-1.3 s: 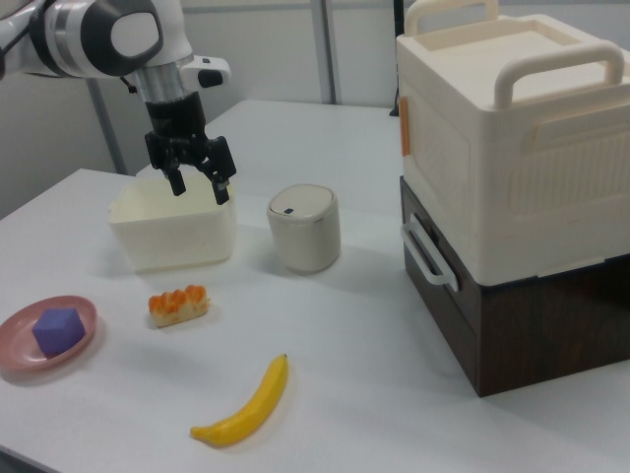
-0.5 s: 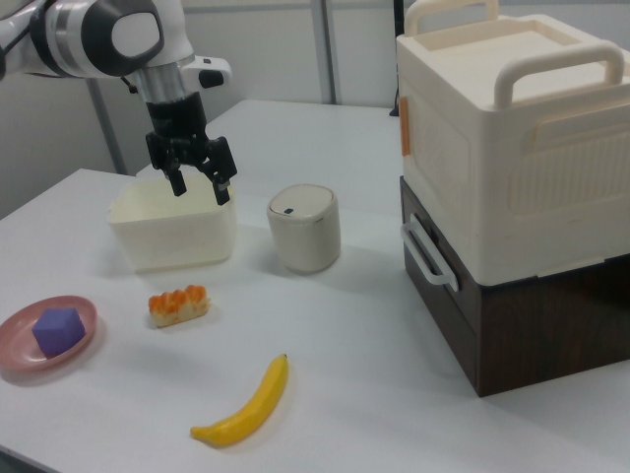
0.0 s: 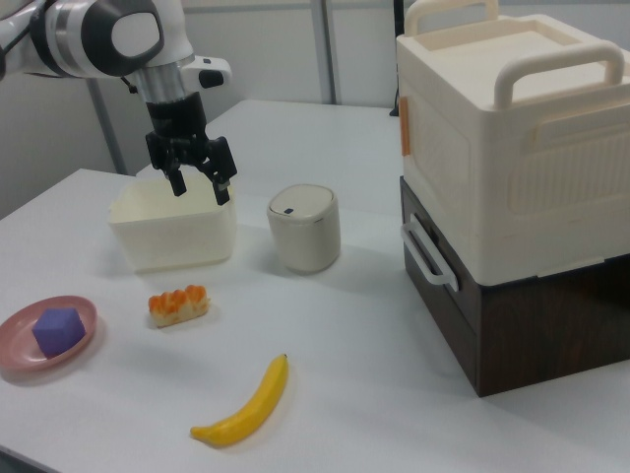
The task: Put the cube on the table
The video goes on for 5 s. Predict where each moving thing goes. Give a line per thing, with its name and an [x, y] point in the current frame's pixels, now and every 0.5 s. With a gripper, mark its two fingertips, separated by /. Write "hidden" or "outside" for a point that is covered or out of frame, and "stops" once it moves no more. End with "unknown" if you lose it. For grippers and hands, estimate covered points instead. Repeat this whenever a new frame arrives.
purple cube: [59, 332] [59, 332] [59, 332] [59, 332] [59, 332] [59, 332] [59, 332] [59, 332] [57, 327] [55, 322] [73, 312]
gripper: [225, 203]/[186, 195] [226, 205]/[187, 197] [227, 206]/[187, 199] [231, 204]/[188, 200] [234, 202]/[193, 194] [208, 223]/[163, 219] [135, 258]/[87, 260] [80, 291]/[30, 296] [81, 318]/[35, 322] [73, 327]/[46, 329] [74, 303]/[47, 304]

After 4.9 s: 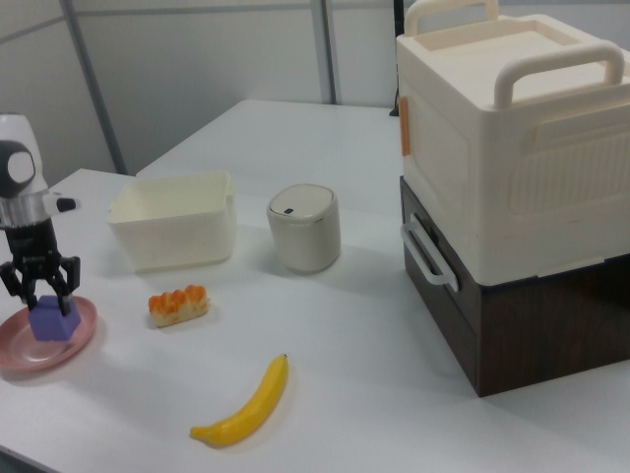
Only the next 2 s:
purple cube: [54, 318] [121, 295] [205, 288] [249, 293] [282, 299]
gripper: [68, 315]/[40, 317] [125, 290]/[99, 290] [226, 284]/[198, 285] [268, 264]/[224, 263] [240, 215]/[199, 210]

